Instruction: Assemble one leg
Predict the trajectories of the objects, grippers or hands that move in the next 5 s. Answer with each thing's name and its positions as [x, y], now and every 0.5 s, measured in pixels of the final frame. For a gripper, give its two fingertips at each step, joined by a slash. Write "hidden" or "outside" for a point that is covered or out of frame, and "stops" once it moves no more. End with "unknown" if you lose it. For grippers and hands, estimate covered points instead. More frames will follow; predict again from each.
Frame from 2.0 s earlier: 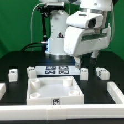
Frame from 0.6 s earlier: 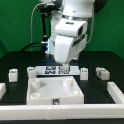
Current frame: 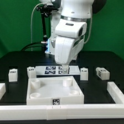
white square tabletop: [54, 91] [54, 91] [54, 91] [54, 91] [54, 92] [54, 92] [54, 92] [67, 92] [83, 94] [87, 96] [89, 96]
gripper: [67, 71]/[72, 64] [57, 77]/[56, 68] [57, 78]/[54, 69] [53, 84]/[51, 74] [54, 83]/[52, 74] [53, 79]/[53, 78] [53, 79]/[53, 78] [67, 79]/[67, 78] [80, 81]/[80, 80] [84, 82]/[83, 81] [86, 84]/[85, 80]

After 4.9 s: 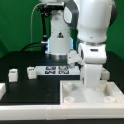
gripper: [86, 83]/[86, 81] [87, 87]/[85, 78] [87, 88]/[84, 77] [86, 82]/[85, 72] [87, 70]/[87, 62] [84, 70]/[91, 63] [82, 68]/[98, 65] [95, 65]/[111, 63] [99, 66]/[113, 63] [96, 65]/[110, 62] [97, 68]/[111, 66]

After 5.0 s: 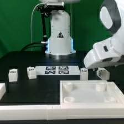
white tagged table leg: [103, 73] [103, 73] [103, 73] [104, 72] [104, 68] [104, 66] [104, 64] [104, 61] [104, 59] [104, 58] [106, 63]
gripper: [97, 68]/[111, 66] [96, 72]/[110, 70] [100, 71]/[108, 70] [101, 71]/[107, 70] [100, 64]/[107, 63] [104, 66]/[110, 65] [103, 64]/[109, 63] [88, 51]/[96, 50] [89, 51]/[97, 50] [97, 54]/[105, 53] [102, 63]/[111, 62]

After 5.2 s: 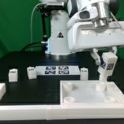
white tagged table leg: [107, 66] [107, 66] [107, 68] [108, 69] [109, 73] [110, 77] [111, 80] [111, 84] [110, 86] stops
gripper: [102, 63]/[111, 62] [99, 64]/[108, 63] [103, 67]/[112, 65] [102, 66]/[112, 65] [108, 74]/[118, 73] [106, 77]/[116, 75] [105, 78]/[115, 76] [105, 83]/[115, 81] [104, 85]/[114, 83] [104, 85]/[114, 84] [98, 87]/[120, 83]

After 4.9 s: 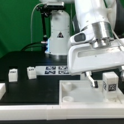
white tagged table leg: [110, 86] [110, 86] [110, 86] [110, 86] [110, 86] [110, 86] [110, 86] [109, 86] [111, 85] [112, 85] [113, 85]
gripper: [98, 87]/[120, 83] [98, 87]/[120, 83] [97, 84]/[120, 80] [101, 82]/[123, 75] [100, 85]/outside [103, 85]/[117, 82] [105, 85]/[116, 83] [103, 83]/[114, 84] [109, 80]/[115, 84] [109, 79]/[118, 86] [105, 80]/outside

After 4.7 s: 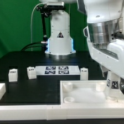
white tagged table leg: [113, 85] [113, 85] [113, 85] [112, 85] [110, 85] [109, 85] [111, 86] [114, 86] [115, 86] [115, 86] [113, 86]
gripper: [108, 78]/[120, 87] [103, 81]/outside [99, 87]/[123, 84] [103, 87]/[114, 85] [103, 87]/[114, 85] [105, 86]/[115, 87] [107, 85]/[114, 88] [109, 84]/[114, 88] [103, 82]/[123, 87] [104, 82]/outside [100, 87]/[123, 83]

